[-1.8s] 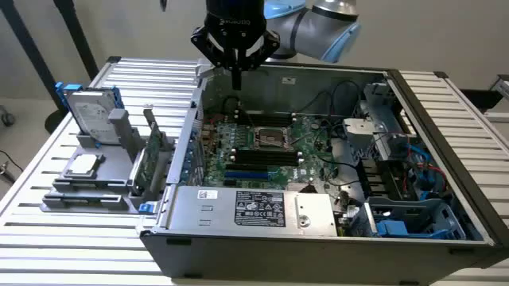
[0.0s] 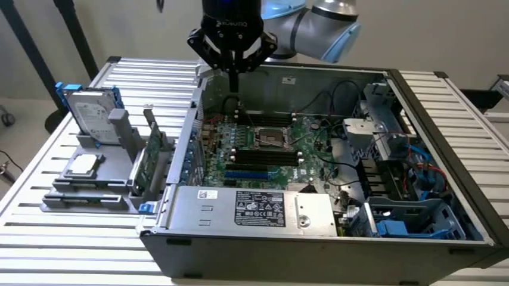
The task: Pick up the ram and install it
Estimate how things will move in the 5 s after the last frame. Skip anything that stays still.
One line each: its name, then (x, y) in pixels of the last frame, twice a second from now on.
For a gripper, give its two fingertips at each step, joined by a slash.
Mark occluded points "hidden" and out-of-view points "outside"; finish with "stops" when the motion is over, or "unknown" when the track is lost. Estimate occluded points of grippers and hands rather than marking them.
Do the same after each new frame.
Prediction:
gripper: (235, 88)/(234, 88) (224, 91)/(224, 91) (210, 92)/(210, 92) (196, 94)/(196, 94) (182, 96)/(181, 96) (168, 98)/(167, 98) (154, 100)/(153, 100) (141, 102)/(141, 102) (128, 105)/(128, 105) (116, 107)/(116, 107) (104, 110)/(103, 110)

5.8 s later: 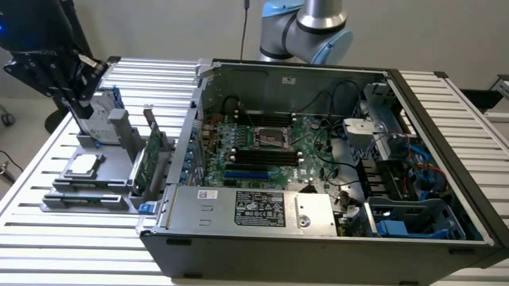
gripper: (88, 114)/(88, 113) (81, 116)/(80, 116) (74, 118)/(73, 118) (67, 120)/(67, 120) (60, 122)/(60, 122) (56, 124)/(56, 124) stops

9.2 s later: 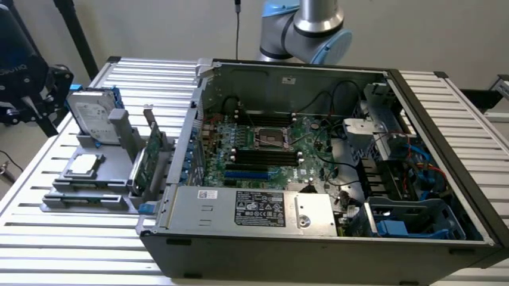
gripper: (53, 131)/(53, 131) (53, 131)/(53, 131) (53, 132)/(53, 132) (53, 132)/(53, 132) (53, 133)/(53, 133) (53, 133)/(53, 133) (53, 133)/(53, 134) (53, 134)/(53, 134) (51, 139)/(50, 139) (47, 146)/(47, 146) (48, 148)/(47, 148)

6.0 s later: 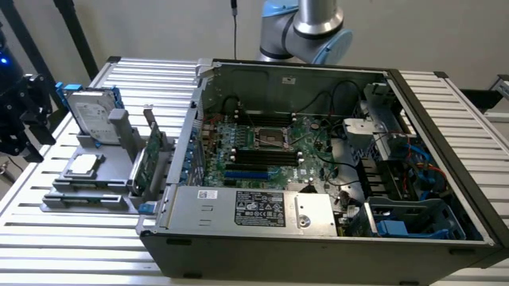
gripper: (48, 144)/(39, 156) (51, 146)/(40, 162) (53, 150)/(42, 166) (55, 154)/(45, 170) (55, 158)/(46, 174) (56, 164)/(47, 180) (58, 169)/(49, 185) (61, 172)/(51, 189) (64, 173)/(53, 193) (67, 177)/(56, 196) (70, 180)/(59, 200)

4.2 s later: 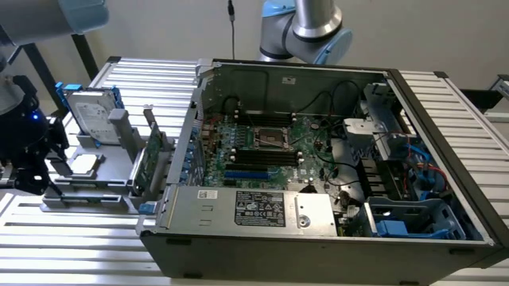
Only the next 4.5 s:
gripper: (65, 175)/(54, 195) (68, 178)/(57, 198) (71, 181)/(60, 201) (73, 184)/(63, 203) (75, 185)/(65, 204) (77, 185)/(67, 204) (79, 186)/(69, 205) (80, 187)/(70, 207) stops

